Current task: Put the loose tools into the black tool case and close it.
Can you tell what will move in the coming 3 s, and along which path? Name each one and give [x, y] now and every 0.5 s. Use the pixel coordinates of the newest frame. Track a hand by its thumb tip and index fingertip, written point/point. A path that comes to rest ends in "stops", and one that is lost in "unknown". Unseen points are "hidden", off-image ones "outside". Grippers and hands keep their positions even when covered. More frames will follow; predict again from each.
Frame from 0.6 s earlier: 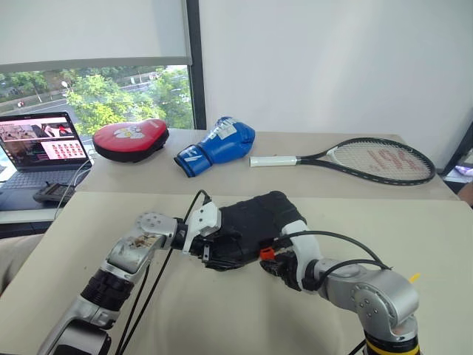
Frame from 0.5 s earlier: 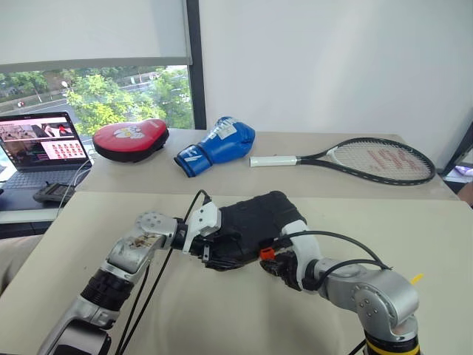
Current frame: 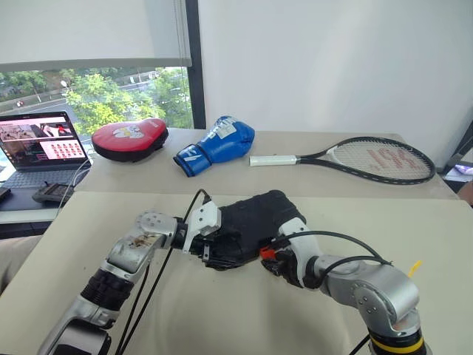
right robot hand: [268, 246]/[262, 262] [271, 243]/[262, 259] [271, 242]/[261, 258] [272, 239]/[260, 256] [282, 240]/[267, 254] [285, 240]/[273, 254] [266, 234]/[265, 253]

